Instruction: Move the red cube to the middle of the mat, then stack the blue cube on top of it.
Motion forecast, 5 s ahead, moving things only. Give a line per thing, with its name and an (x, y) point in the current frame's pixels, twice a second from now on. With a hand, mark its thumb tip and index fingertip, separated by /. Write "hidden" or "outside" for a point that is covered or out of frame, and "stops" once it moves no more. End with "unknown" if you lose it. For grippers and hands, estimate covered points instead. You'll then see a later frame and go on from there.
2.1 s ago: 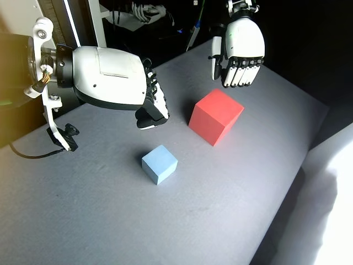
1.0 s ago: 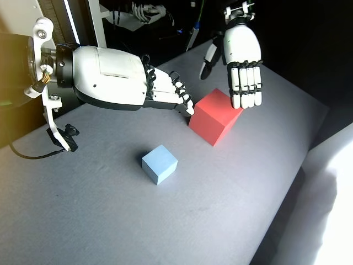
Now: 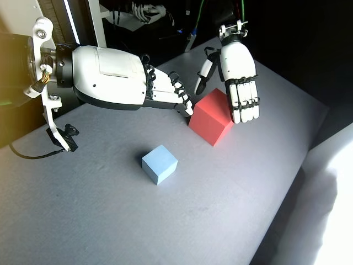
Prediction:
red cube: (216, 116) (216, 117) (216, 118) (217, 118) (218, 116) (219, 115) (215, 116) (210, 118) (201, 123) (196, 126) (194, 128)
right robot hand: (197, 93)/(237, 121) (199, 97)/(237, 126) (200, 100)/(237, 130) (201, 103)/(237, 134) (204, 101)/(237, 133) (207, 99)/(236, 131) (203, 100)/(235, 133) (197, 101)/(233, 135) (190, 106)/(224, 141) (186, 109)/(220, 143) (185, 109)/(222, 144)

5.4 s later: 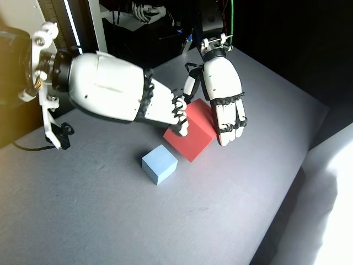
red cube: (192, 130) (193, 132) (195, 134) (198, 134) stops
light blue cube: (159, 164) (159, 164) (159, 164) (159, 164) hidden hidden (164, 166) (170, 172) (169, 171) (169, 169) hidden
left robot hand: (147, 97)/(183, 108) (144, 100)/(181, 125) (144, 102)/(182, 134) (146, 113)/(177, 152) (148, 136)/(182, 158) (146, 149)/(177, 162) (146, 158)/(171, 168) (149, 162)/(174, 174) (150, 162)/(173, 173) (155, 161)/(175, 170) (162, 159)/(184, 169)
right robot hand: (184, 110)/(223, 144) (177, 114)/(224, 145) (177, 115)/(225, 145) (194, 107)/(244, 134) (213, 93)/(262, 117) (223, 83)/(266, 105) (225, 75)/(260, 96) (216, 72)/(239, 97) (215, 73)/(238, 99) stops

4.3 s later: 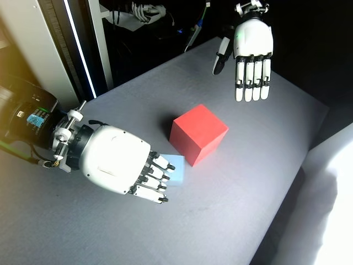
light blue cube: (169, 169) hidden hidden hidden hidden (175, 166) (175, 166) (175, 166) (175, 166) hidden hidden
left robot hand: (152, 162)/(172, 171) (159, 160)/(180, 169) (166, 158)/(189, 168) (171, 157)/(197, 167) (171, 157)/(198, 167) (160, 152)/(194, 164) (146, 143)/(195, 164) (141, 145)/(192, 165) (152, 157)/(189, 165) (163, 159)/(195, 162) (166, 161)/(198, 163)
right robot hand: (215, 74)/(239, 100) (215, 74)/(240, 100) (215, 73)/(240, 99) (215, 73)/(240, 99) (215, 73)/(240, 99) (216, 74)/(241, 99) (214, 73)/(240, 99) (208, 73)/(235, 99) (200, 72)/(224, 98) (192, 71)/(212, 98) (184, 69)/(196, 97)

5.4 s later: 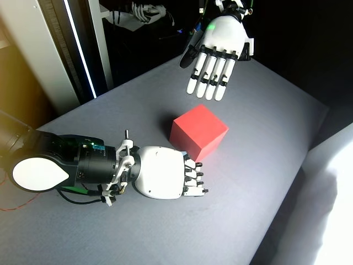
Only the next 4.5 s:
left robot hand: (165, 165)/(196, 167) (167, 163)/(190, 165) (183, 161)/(208, 162) (204, 143)/(230, 142) (213, 114)/(238, 112) (209, 107)/(234, 104) (208, 106)/(233, 102) (208, 107)/(233, 103) (206, 108)/(233, 104) (203, 109)/(242, 107)
right robot hand: (182, 67)/(190, 92) (180, 65)/(187, 90) (180, 65)/(186, 90) (181, 66)/(187, 90) (188, 68)/(198, 91) (204, 72)/(225, 95) (216, 73)/(242, 99) stops

